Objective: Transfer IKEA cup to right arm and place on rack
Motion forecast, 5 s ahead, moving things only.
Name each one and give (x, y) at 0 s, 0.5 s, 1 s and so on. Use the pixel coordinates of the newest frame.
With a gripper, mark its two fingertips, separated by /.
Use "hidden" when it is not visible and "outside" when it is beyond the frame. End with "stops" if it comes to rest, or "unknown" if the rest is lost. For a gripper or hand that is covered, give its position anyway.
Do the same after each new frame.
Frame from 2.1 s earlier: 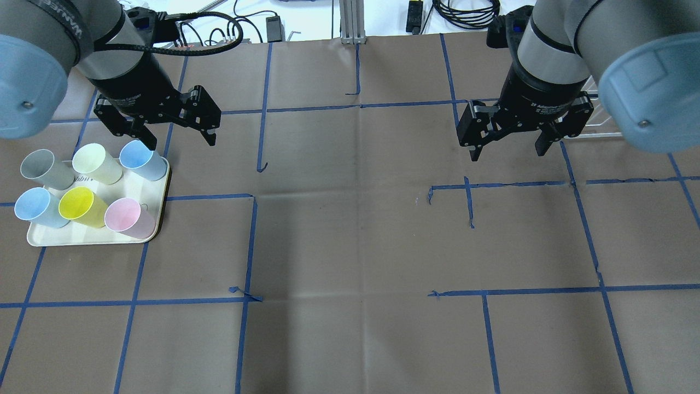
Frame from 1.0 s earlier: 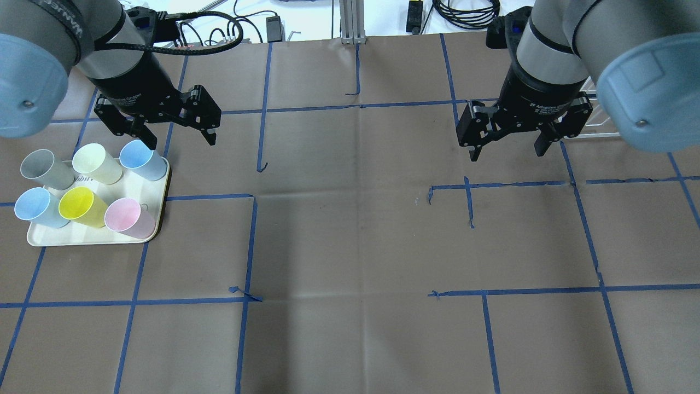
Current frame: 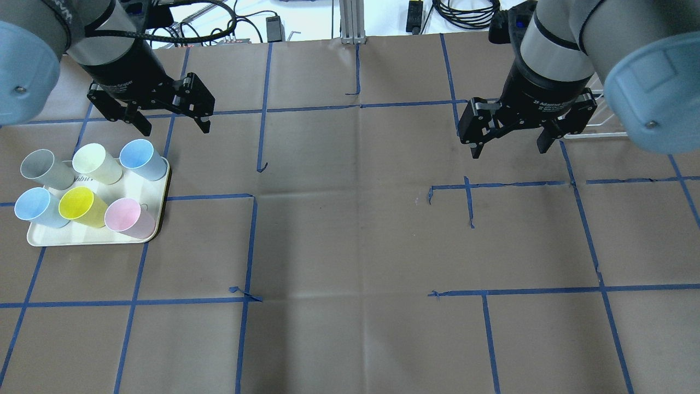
light blue cup: (143, 160) (143, 160) (143, 160) (143, 160) (143, 160) (143, 160) (143, 160) (143, 160) (143, 161) (140, 159) (131, 150)
robot's left gripper: (152, 132)/(205, 129) (128, 121)/(179, 120) (103, 109)/(149, 109) (90, 116)/(133, 117) (111, 131)/(150, 131) (127, 145)/(163, 146) (134, 152)/(169, 153) (132, 157)/(167, 157) (138, 158)/(165, 158) (149, 158)/(156, 158) (144, 148)/(145, 148)

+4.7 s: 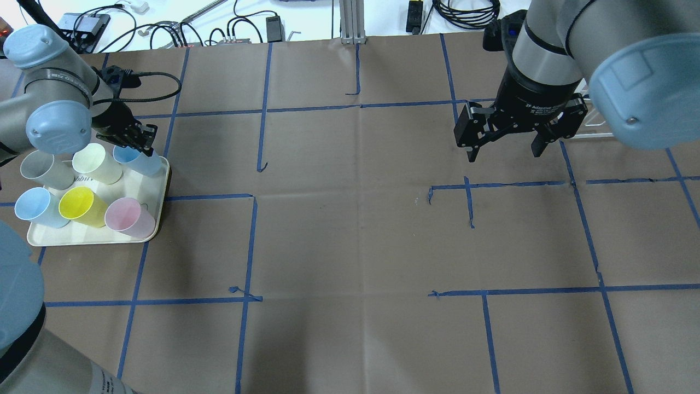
light blue cup: (138, 158) (126, 144) (103, 122) (118, 100) (152, 87) (192, 78) (231, 65) (262, 61) (288, 66) (304, 73) (311, 81)
robot's left gripper: (150, 154)/(150, 154) (140, 144)/(141, 144) (116, 118)/(117, 118) (122, 89)/(123, 89) (162, 75)/(163, 75) (199, 77)/(200, 77) (234, 63)/(235, 63) (265, 68)/(265, 68) (287, 73)/(287, 74) (305, 90)/(306, 91) (308, 94)/(309, 95)
robot's right gripper: (472, 158)/(531, 154) (472, 157)/(531, 153) (472, 155)/(531, 151) (472, 157)/(530, 153) (471, 158)/(530, 154) (473, 158)/(532, 154) (471, 159)/(530, 156) (471, 159)/(529, 155) (467, 143)/(525, 140) (454, 117)/(508, 115) (443, 94)/(494, 102)

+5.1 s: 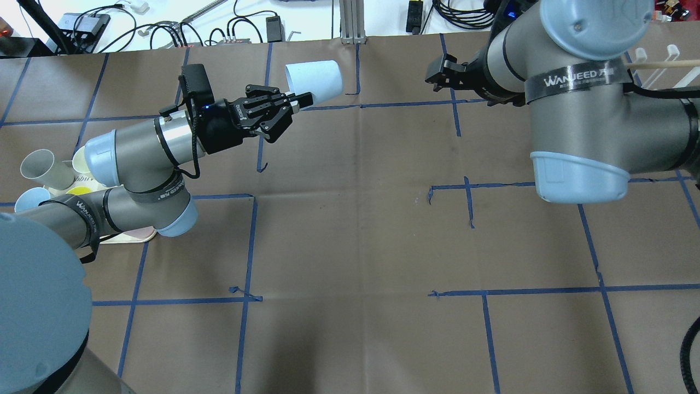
light blue cup: (315, 83) (336, 87) (341, 91) stops
robot's left gripper: (312, 95)/(312, 96) (336, 100)/(337, 100) (340, 103)/(340, 104) stops
robot's right gripper: (438, 88)/(487, 101) (405, 56)/(438, 95) (398, 33)/(414, 82) (393, 68)/(398, 113) (388, 63)/(390, 110) (380, 50)/(381, 99) (380, 52)/(380, 100) (373, 59)/(373, 107) (365, 62)/(366, 109) (352, 62)/(354, 108) (348, 63)/(350, 109)

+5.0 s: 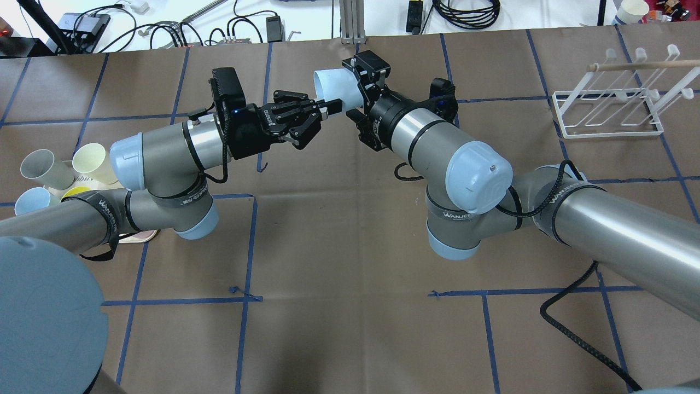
light blue cup: (342, 91) (340, 87) (338, 83) (338, 83) (349, 80) (398, 73) (466, 67) (544, 60) (603, 28) (630, 13) (638, 11)
robot's left gripper: (341, 102)/(341, 103) (341, 102)/(341, 102) (335, 93)/(342, 102) (298, 74)/(318, 97) (247, 57)/(267, 70) (225, 50)/(250, 48) (223, 58)/(258, 47) (200, 91)/(243, 79) (172, 122)/(221, 113) (164, 130)/(215, 124) (163, 131)/(214, 126)
robot's right gripper: (348, 63)/(350, 109) (344, 67)/(346, 102) (341, 58)/(343, 92) (341, 56)/(343, 90) (347, 54)/(351, 87) (391, 44)/(406, 68) (450, 52)/(475, 59) (523, 51)/(552, 49) (586, 11)/(619, 6) outside outside

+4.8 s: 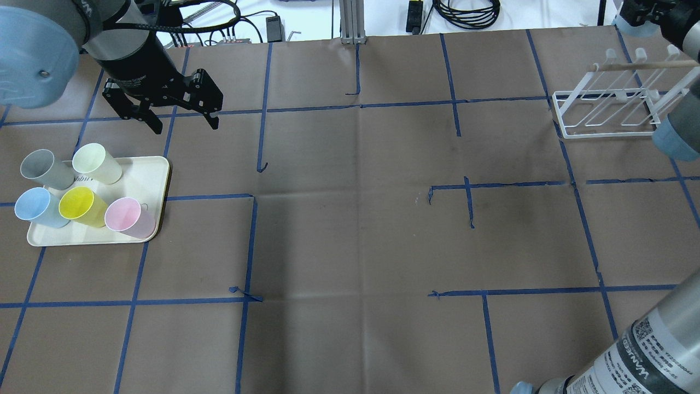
light blue cup: (641, 7) (634, 19) (626, 31) (620, 40) (611, 54) (600, 69) (602, 70) (602, 70) (602, 70) (602, 70) hidden
robot's left gripper: (163, 131)/(215, 126) (162, 130)/(213, 125) (161, 130)/(213, 125) (161, 130)/(213, 125) (161, 132)/(213, 127) (160, 132)/(212, 128) (149, 139)/(200, 137) (113, 166)/(161, 162) (98, 182)/(145, 178) (99, 193)/(142, 191) (118, 202)/(158, 200)
robot's right gripper: outside (620, 5)/(652, 3) (610, 20)/(642, 18) (604, 30)/(635, 28) (602, 36)/(632, 35) (599, 37)/(640, 35) (603, 29)/(645, 26) (610, 3)/(653, 0) outside outside outside

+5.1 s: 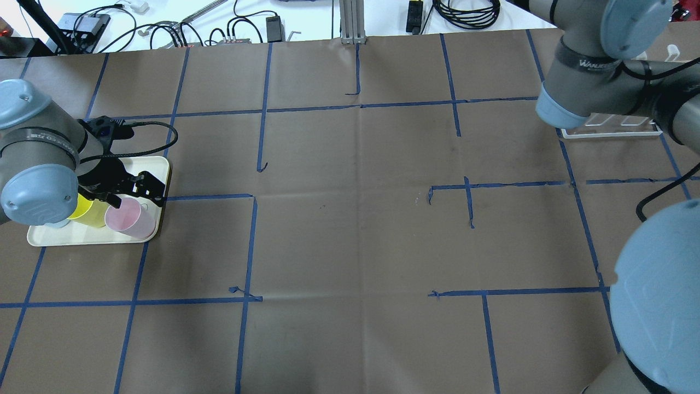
pink cup: (130, 218) (130, 218) (130, 218) (129, 217) (124, 214) (112, 202) (84, 168) (89, 130) (137, 99) (176, 85) (198, 80)
robot's left gripper: (122, 205)/(161, 203) (130, 214)/(168, 213) (125, 217)/(164, 216) (130, 220)/(158, 220) (141, 220)/(143, 220) (131, 207)/(132, 207) (98, 167)/(99, 167) (97, 125)/(99, 125) (149, 99)/(150, 99) (189, 86)/(190, 86) (221, 73)/(222, 73)
robot's right gripper: outside outside outside outside/(374, 11) outside/(367, 19) outside/(361, 25) outside/(360, 24) outside/(360, 20) outside/(364, 17) outside/(370, 10) outside/(385, 17)

